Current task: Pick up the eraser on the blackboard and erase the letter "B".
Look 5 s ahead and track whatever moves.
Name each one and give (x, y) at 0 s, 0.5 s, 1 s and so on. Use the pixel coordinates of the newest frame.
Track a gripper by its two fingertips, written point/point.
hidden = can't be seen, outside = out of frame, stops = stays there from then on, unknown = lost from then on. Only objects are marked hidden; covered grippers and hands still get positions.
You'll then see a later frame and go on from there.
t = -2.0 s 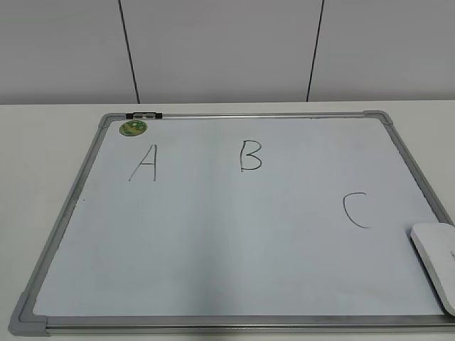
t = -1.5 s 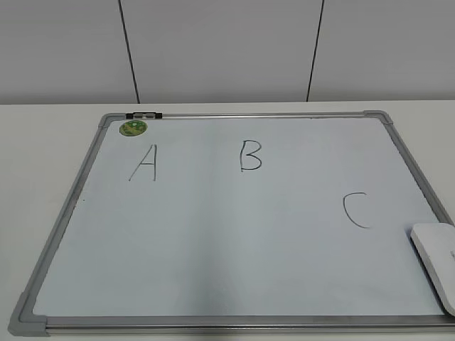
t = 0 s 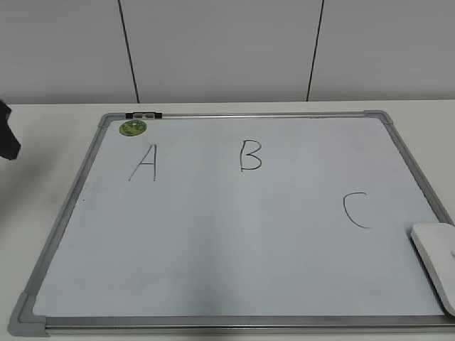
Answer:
robot's left gripper: outside/(24, 134) (45, 172)/(66, 169) (66, 183)/(84, 181) (68, 179)/(84, 177) (75, 186)/(83, 185) (79, 186)/(80, 185) stops
robot's right gripper: outside outside outside outside outside outside outside outside outside outside (443, 265)/outside

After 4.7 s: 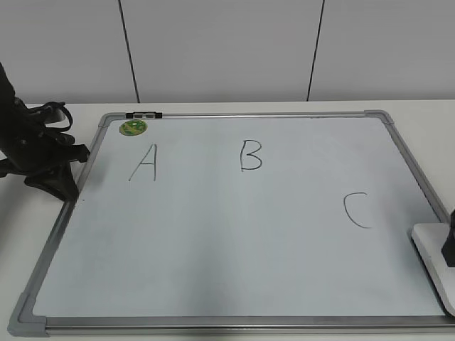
white board eraser: (450, 267) (450, 267) (450, 267) (454, 256) (412, 169) (341, 141) (294, 148) (285, 147) (276, 146) (252, 154) (248, 155)
robot's right gripper: (454, 260)/outside (435, 268)/outside (428, 275)/outside (437, 263)/outside (392, 177)/(430, 166) (316, 144)/(349, 134) (270, 150)/(298, 141) (254, 159)/(280, 151) (259, 150)/(284, 139) (225, 165)/(248, 151) (223, 165)/(247, 152)

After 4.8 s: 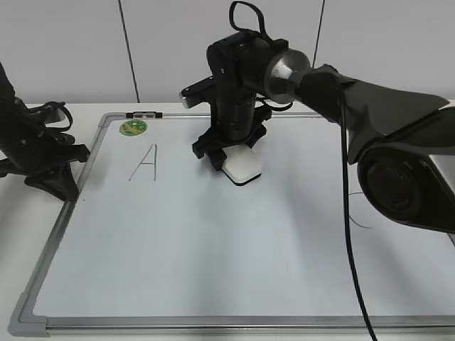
white board eraser: (235, 160) (267, 147) (289, 113) (332, 118) (394, 159) (424, 175) (413, 181) stops
robot's left gripper: (79, 186)/(81, 185) (79, 185)/(81, 185) (79, 186)/(81, 185) (79, 185)/(81, 185) (79, 185)/(81, 185) (79, 185)/(81, 185) (79, 185)/(81, 185) (79, 185)/(81, 185) (79, 185)/(81, 185) (79, 185)/(81, 185) (67, 152)/(88, 149)
robot's right gripper: (217, 168)/(241, 153) (251, 154)/(275, 143) (272, 133)/(297, 122) (297, 118)/(326, 106) (391, 169)/(427, 162) (400, 176)/(436, 172) (390, 185)/(424, 182) (392, 184)/(427, 181) (387, 177)/(425, 174) (401, 171)/(442, 165) (415, 144)/outside

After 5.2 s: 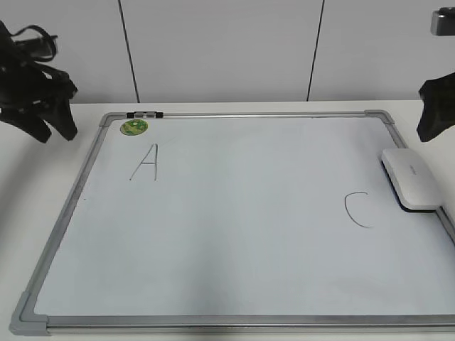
robot's left gripper: (61, 127)/(84, 125) (3, 68)/(31, 64) outside outside stops
robot's right gripper: (425, 137)/outside outside outside outside stops

